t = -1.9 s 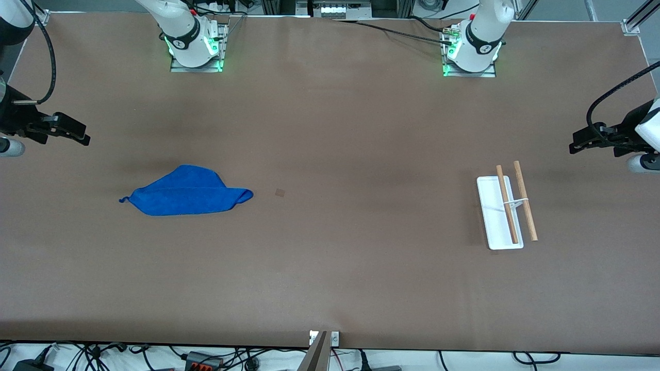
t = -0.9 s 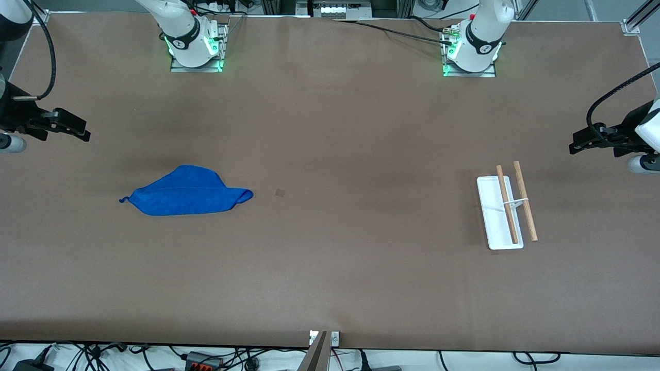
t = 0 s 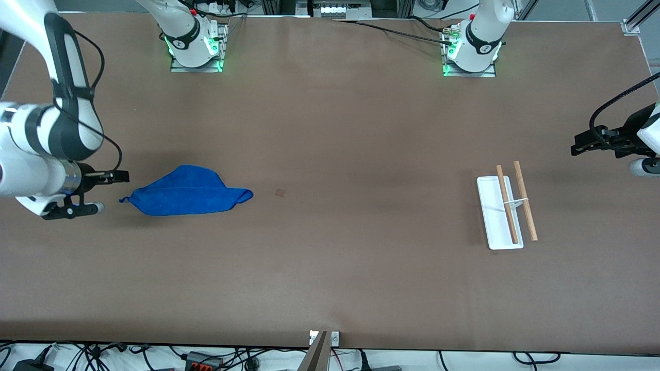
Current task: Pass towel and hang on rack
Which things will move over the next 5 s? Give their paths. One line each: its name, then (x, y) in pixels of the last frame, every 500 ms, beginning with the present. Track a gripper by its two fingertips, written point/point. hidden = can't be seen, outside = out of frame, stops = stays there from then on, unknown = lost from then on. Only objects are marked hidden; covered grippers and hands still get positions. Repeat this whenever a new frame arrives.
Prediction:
blue towel: (187, 193) (187, 193) (187, 193) (187, 193) (187, 193) (187, 193) (189, 193) (190, 201) (192, 218) (233, 217) (354, 176)
robot's right gripper: (94, 182)/(126, 178) (111, 199)/(134, 183) (118, 210)/(130, 187) (131, 211)/(133, 188) (134, 214)/(135, 192) (137, 208)/(137, 187) (139, 205)/(138, 190) (132, 209)/(132, 208) (132, 214)/(132, 213) (224, 196)/(224, 195) (327, 153)/(328, 152)

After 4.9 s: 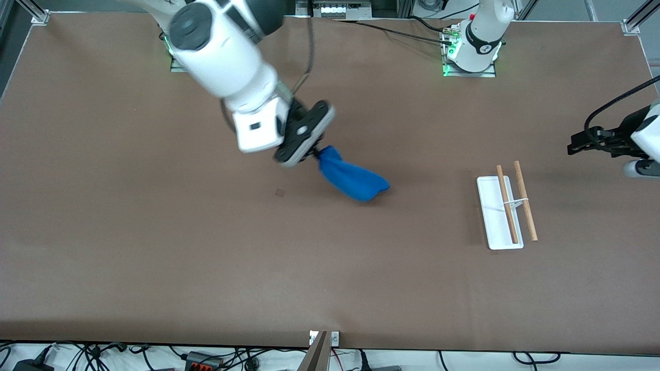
blue towel: (352, 177) (366, 171) (366, 172) (363, 176) (365, 177) (361, 172) (364, 172) (383, 180) (422, 193) (458, 190) (474, 190)
robot's left gripper: (570, 151)/(609, 154) (526, 157)/(558, 168) (462, 159)/(474, 185) (414, 164)/(416, 193) (378, 169)/(374, 199) (358, 171)/(355, 191) (359, 185)/(359, 186) (388, 188)/(388, 189) (423, 177)/(423, 178) (473, 172)/(474, 173) (492, 170)/(493, 171)
robot's right gripper: (317, 158)/(317, 157) (363, 139)/(364, 138) (367, 142)/(367, 141) (366, 145)/(367, 145) (366, 145)/(367, 145) (366, 146)/(367, 145) (366, 146)/(367, 146) (363, 150)/(370, 143) (311, 174)/(340, 152) (209, 190)/(244, 178) (158, 200)/(194, 195)

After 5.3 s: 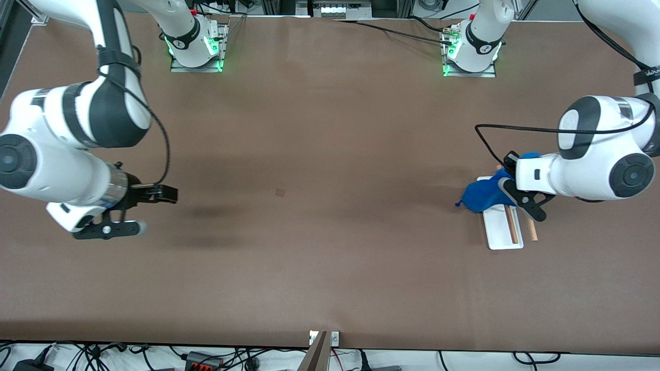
blue towel: (491, 192) (496, 199) (502, 201) (506, 199) stops
robot's left gripper: (506, 172)/(507, 172) (524, 182)/(525, 182) (536, 188)/(537, 189) (542, 194)/(544, 196) (540, 192)/(544, 198) (541, 185)/(554, 208) (550, 190)/(565, 216) (560, 191)/(577, 218) (565, 188)/(586, 213) (563, 176)/(589, 198) (565, 170)/(595, 188)
robot's right gripper: (136, 202)/(172, 199) (126, 197)/(163, 196) (119, 192)/(157, 190) (116, 193)/(155, 190) (64, 179)/(102, 181) (42, 164)/(83, 167) (55, 154)/(94, 156) (51, 150)/(91, 152) (46, 148)/(87, 149) (42, 148)/(83, 149) (45, 142)/(85, 143)

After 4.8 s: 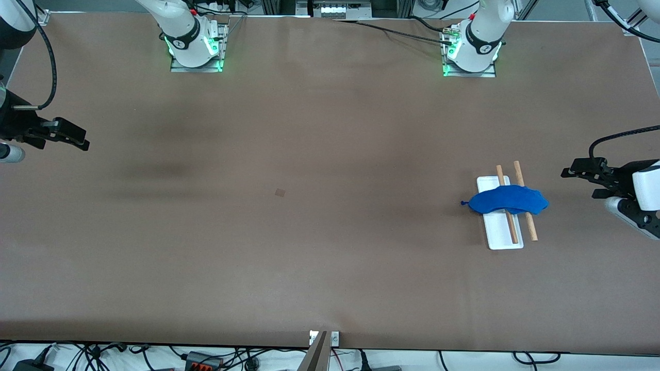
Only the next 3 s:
robot's left gripper: (564, 173)/(592, 193) (564, 158)/(597, 171) (567, 148)/(606, 156) (568, 136)/(608, 138) stops
robot's right gripper: (45, 145)/(85, 147) (47, 141)/(87, 142) (50, 141)/(90, 142) (48, 134)/(89, 135) stops

